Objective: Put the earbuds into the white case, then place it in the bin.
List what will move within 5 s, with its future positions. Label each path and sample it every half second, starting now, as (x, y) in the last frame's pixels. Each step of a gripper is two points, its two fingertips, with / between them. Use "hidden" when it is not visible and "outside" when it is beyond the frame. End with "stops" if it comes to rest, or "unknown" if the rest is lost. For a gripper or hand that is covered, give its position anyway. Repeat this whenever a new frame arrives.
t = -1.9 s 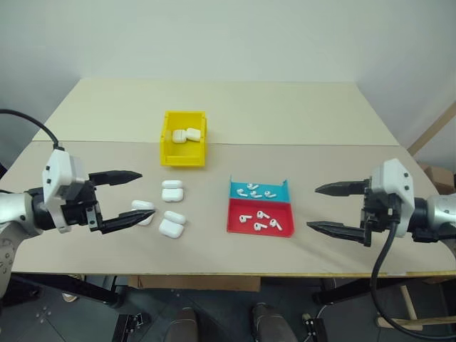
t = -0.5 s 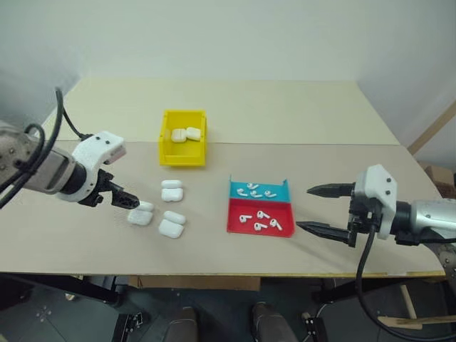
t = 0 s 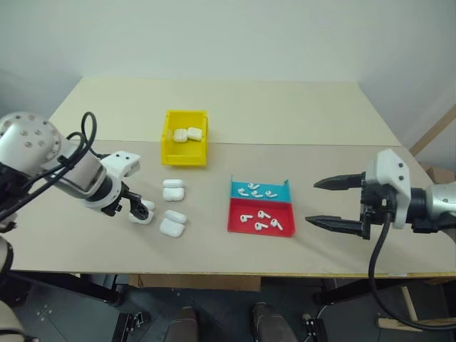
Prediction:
white earbud case: (142, 212) (142, 212) (145, 212) (146, 212) (149, 211) (148, 210) (143, 169) (158, 169) (178, 181) (190, 195) (196, 205)
left gripper: (146, 217)/(123, 207) (150, 217)/(124, 212) (154, 222)/(128, 218) (159, 220)/(133, 218) (162, 219)/(138, 216) (158, 214)/(138, 212) (157, 175)/(135, 171) (170, 182)/(155, 163) (187, 203)/(181, 167) (200, 217)/(195, 180) (208, 227)/(201, 191)
right gripper: (305, 218)/(313, 185) (309, 217)/(317, 185) (312, 218)/(318, 186) (312, 219)/(318, 185) (311, 220)/(317, 188) (310, 223)/(316, 189) (305, 221)/(312, 187) (292, 217)/(300, 183) (279, 212)/(286, 178) (267, 223)/(273, 202) (271, 228)/(273, 214)

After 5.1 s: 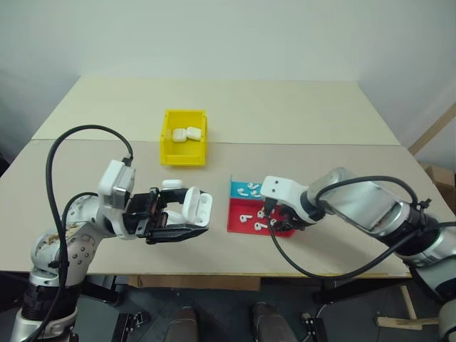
white earbud case: (197, 207) (196, 209) (197, 201) (201, 190) (209, 179) (212, 172) (215, 166) (212, 163) (207, 160) (203, 165) (199, 168)
white earbud: (276, 224) hidden hidden (270, 155) (249, 150) (235, 151) (221, 151) (219, 152) (216, 154) (211, 160) (206, 163)
left gripper: (209, 229)/(202, 192) (207, 230)/(201, 194) (209, 222)/(202, 188) (212, 212)/(205, 179) (219, 200)/(211, 168) (222, 194)/(214, 163) (224, 187)/(216, 157) (222, 184)/(213, 155) (218, 181)/(209, 152) (215, 185)/(206, 157) (212, 188)/(203, 160)
right gripper: (272, 228)/(274, 215) (270, 225)/(274, 219) (268, 199)/(272, 193) (265, 167)/(270, 159) (243, 154)/(249, 144) (228, 155)/(235, 144) (214, 156)/(220, 144) (229, 157)/(238, 134) (248, 157)/(259, 121) (258, 179)/(257, 156) (263, 193)/(259, 180)

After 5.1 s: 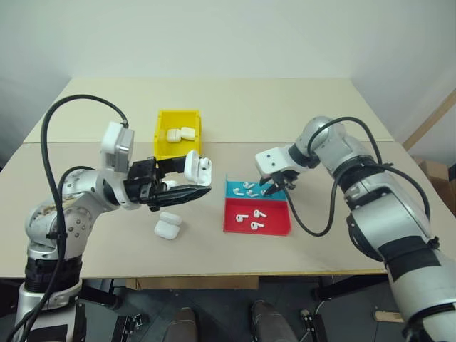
white earbud case: (198, 169) (196, 168) (195, 170) (205, 156) (219, 148) (219, 148) (224, 152) (231, 158) (240, 161) (242, 166) (236, 156)
white earbud: (205, 164) (203, 163) (202, 165) (213, 151) (225, 140) (227, 142) (233, 147) (240, 153) (247, 155) hidden hidden
white earbud: (270, 194) (265, 193) (263, 191) (259, 115) (222, 150) (223, 150) (229, 157) (235, 164) (242, 168) hidden hidden
left gripper: (212, 188)/(202, 161) (209, 187)/(200, 161) (209, 189)/(199, 162) (217, 176)/(207, 150) (232, 167)/(221, 141) (231, 168)/(221, 143) (235, 173)/(226, 146) (240, 180)/(231, 150) (249, 184)/(240, 152) (251, 185)/(241, 155) (244, 173)/(233, 148)
right gripper: (264, 195)/(259, 184) (264, 197)/(261, 188) (262, 194)/(260, 187) (256, 117)/(262, 110) (219, 145)/(227, 137) (217, 155)/(225, 143) (217, 147)/(223, 134) (219, 127)/(223, 121) (217, 134)/(219, 129) (234, 148)/(233, 145) (257, 151)/(256, 148)

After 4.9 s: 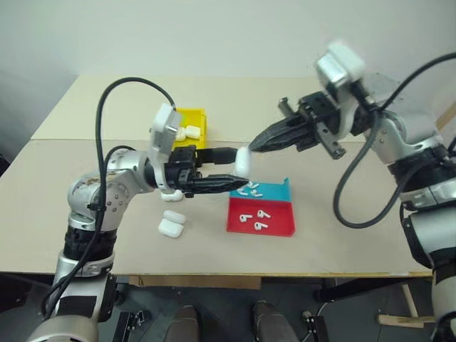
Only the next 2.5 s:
white earbud case: (242, 163) (211, 128) (200, 98) hidden (184, 148) (184, 148)
left gripper: (249, 182)/(240, 154) (223, 140)/(206, 122) (211, 111)/(184, 105) (203, 133)/(175, 133) (204, 122)/(178, 105) (185, 206)/(181, 167)
right gripper: (250, 150)/(249, 148) (284, 155)/(285, 152) (285, 148)/(287, 145) (285, 143)/(287, 140) (287, 153)/(289, 150) (289, 193)/(291, 190)

